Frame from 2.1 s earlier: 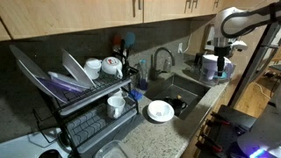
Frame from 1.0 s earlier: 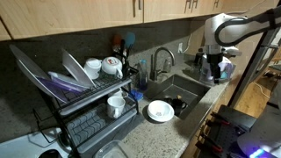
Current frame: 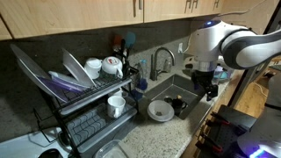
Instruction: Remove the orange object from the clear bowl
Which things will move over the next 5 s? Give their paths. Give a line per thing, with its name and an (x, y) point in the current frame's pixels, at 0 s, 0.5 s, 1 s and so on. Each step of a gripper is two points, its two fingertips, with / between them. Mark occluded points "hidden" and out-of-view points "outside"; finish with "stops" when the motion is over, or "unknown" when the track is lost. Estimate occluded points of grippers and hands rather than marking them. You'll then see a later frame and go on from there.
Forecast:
gripper: (196, 90)/(208, 100) (189, 97)/(201, 108) (188, 97)/(201, 109) (184, 97)/(197, 109) (175, 114)/(191, 130) (162, 130)/(178, 148) (144, 141)/outside (140, 144)/outside (140, 147)/outside (131, 155)/outside outside

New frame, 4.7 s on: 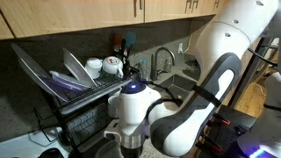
gripper: outside outside (113, 156)/outside (118, 153)/outside outside outside outside outside outside outside outside

